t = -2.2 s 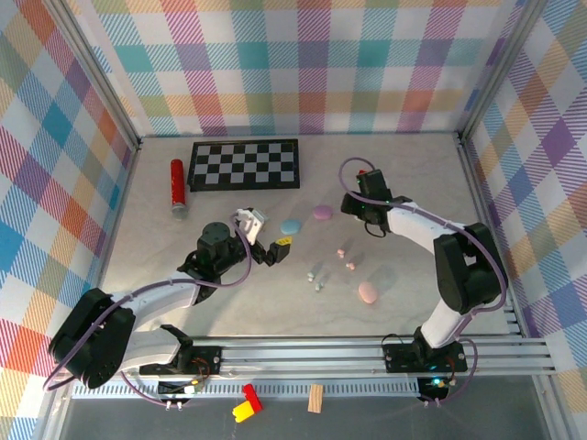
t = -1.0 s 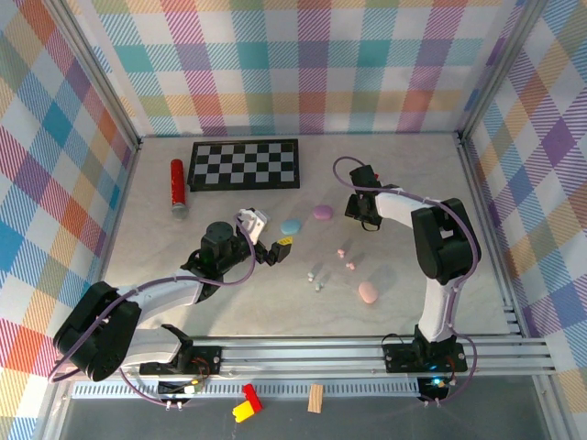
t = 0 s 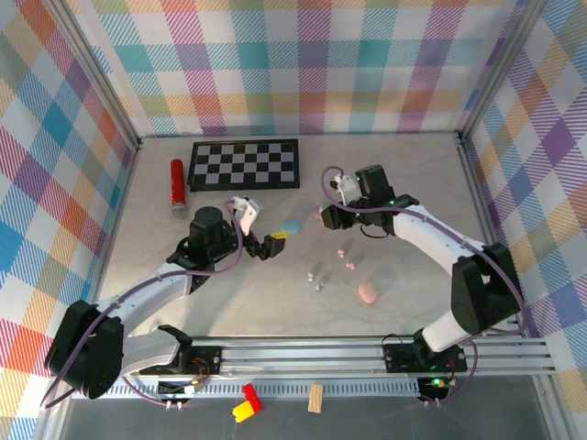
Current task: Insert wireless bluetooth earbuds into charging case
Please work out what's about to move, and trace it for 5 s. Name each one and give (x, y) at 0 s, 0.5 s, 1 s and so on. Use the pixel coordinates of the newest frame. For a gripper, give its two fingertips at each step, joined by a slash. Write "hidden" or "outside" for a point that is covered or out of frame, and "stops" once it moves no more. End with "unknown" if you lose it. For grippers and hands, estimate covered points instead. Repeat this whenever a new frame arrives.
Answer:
mint green charging case: (326, 210) (310, 219) (293, 237) (293, 242) (293, 244) (294, 245) (295, 245) (297, 243) (299, 242) stops
robot's left gripper: (267, 208)/(287, 233) (282, 210)/(291, 240) (297, 240)/(295, 265) (297, 241)/(296, 259) (297, 242)/(297, 259) (298, 242)/(297, 260) (299, 244)/(298, 261) (299, 247)/(298, 260) (299, 243)/(299, 256) stops
robot's right gripper: (326, 213)/(335, 209) (311, 226)/(315, 217) (296, 244)/(296, 232) (297, 250)/(297, 238) (298, 252)/(297, 241) (300, 254)/(299, 243) (301, 255)/(299, 244) (301, 255)/(300, 244) (300, 253)/(301, 236) (301, 247)/(302, 231) (301, 247)/(303, 230)

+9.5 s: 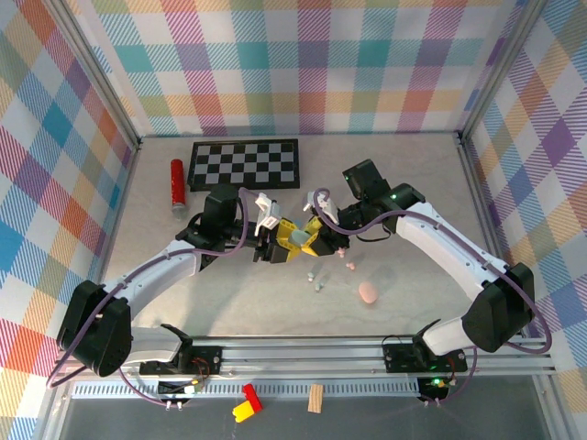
mint green charging case: (300, 237) (299, 237) (299, 235) (298, 226) (294, 213) (286, 203) (285, 204) stops
robot's left gripper: (302, 236)/(301, 251) (302, 237)/(301, 249) (300, 238)/(299, 250) (298, 229)/(299, 242) (293, 213)/(295, 225) (286, 205)/(289, 217) (285, 206)/(288, 218) (283, 208)/(286, 221) stops
robot's right gripper: (305, 244)/(306, 234) (306, 243)/(308, 225) (311, 228)/(317, 209) (321, 220)/(329, 201) (339, 211)/(354, 209) (312, 266)/(325, 267) (305, 264)/(316, 264) (303, 268)/(313, 267) (304, 272)/(314, 272) (303, 275)/(309, 275) (304, 275)/(308, 275)

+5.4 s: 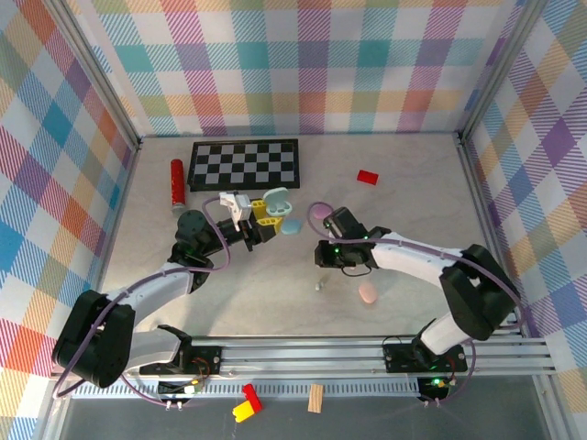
robot's left gripper: (276, 205)/(282, 216) (267, 194)/(275, 205) (272, 197)/(280, 207) (274, 198)/(282, 209) (278, 202)/(285, 212) (279, 203)/(286, 214) (278, 202)/(285, 212) (273, 198)/(281, 208) stops
robot's right gripper: (320, 255)/(324, 255) (338, 231)/(343, 232) (311, 196)/(315, 196) (282, 193)/(286, 193) (277, 197)/(281, 196) (276, 196)/(284, 195) (290, 201)/(305, 198) (316, 251)/(331, 250) (305, 274)/(321, 272) (305, 277)/(321, 275) (307, 282)/(322, 281)

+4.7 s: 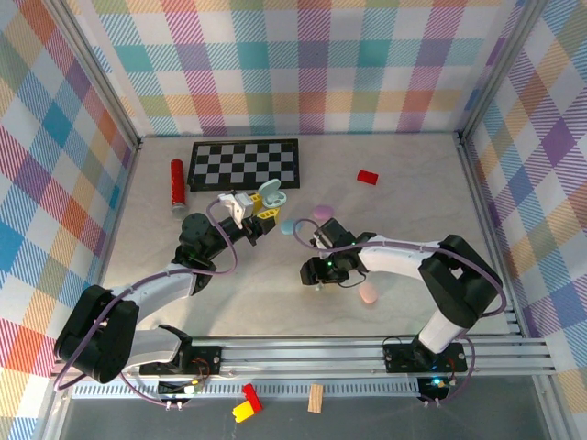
mint green charging case: (272, 193) (274, 194) (275, 195) (275, 195) (276, 196) (276, 197) (278, 200) (280, 206) (282, 209) stops
mint green earbud: (279, 198) (280, 199) (281, 200) (282, 200) (282, 201) (283, 201) (284, 205) (285, 211) hidden hidden hidden
robot's left gripper: (271, 197)/(279, 207) (271, 197)/(279, 207) (272, 199)/(280, 208) (273, 199)/(280, 209) (274, 200)/(281, 210) (274, 200)/(281, 210) (276, 204)/(282, 214) (280, 209)/(287, 219) (281, 214)/(287, 224) stops
robot's right gripper: (306, 278)/(321, 276) (309, 288)/(324, 287) (317, 279)/(331, 279) (312, 278)/(321, 279) (314, 282)/(321, 282) (318, 281)/(323, 281) (327, 239)/(332, 237) (315, 202)/(319, 198) (297, 199)/(301, 195) (292, 202)/(295, 198) (290, 206)/(294, 202)

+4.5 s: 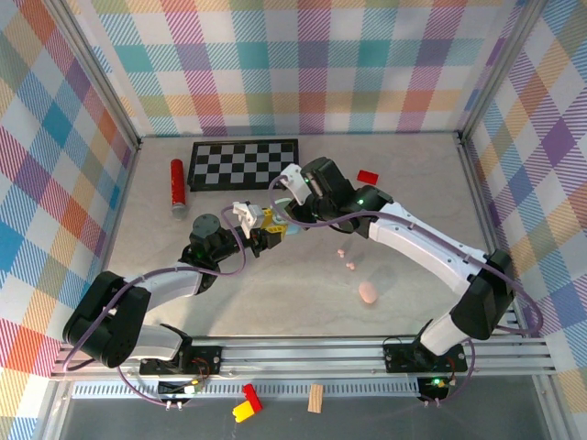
mint green charging case: (284, 212) (284, 212) (284, 212) (283, 212) (282, 213) (282, 212) (281, 206) (280, 204) (291, 206) (306, 222) (309, 233)
robot's left gripper: (282, 215)/(288, 225) (282, 215)/(288, 225) (282, 215)/(288, 225) (282, 215)/(287, 225) (281, 214)/(287, 224) (281, 212)/(287, 223) (280, 206)/(286, 216) (281, 204)/(287, 215) (278, 198)/(290, 222) (276, 206)/(293, 235) (275, 210)/(292, 240)
robot's right gripper: (292, 202)/(295, 198) (290, 206)/(294, 202) (289, 210)/(295, 204) (291, 208)/(304, 197) (282, 185)/(298, 177) (287, 200)/(307, 194) (288, 199)/(297, 205) (284, 197)/(289, 204) (287, 199)/(289, 201) (311, 213)/(315, 215) (307, 226)/(318, 229)

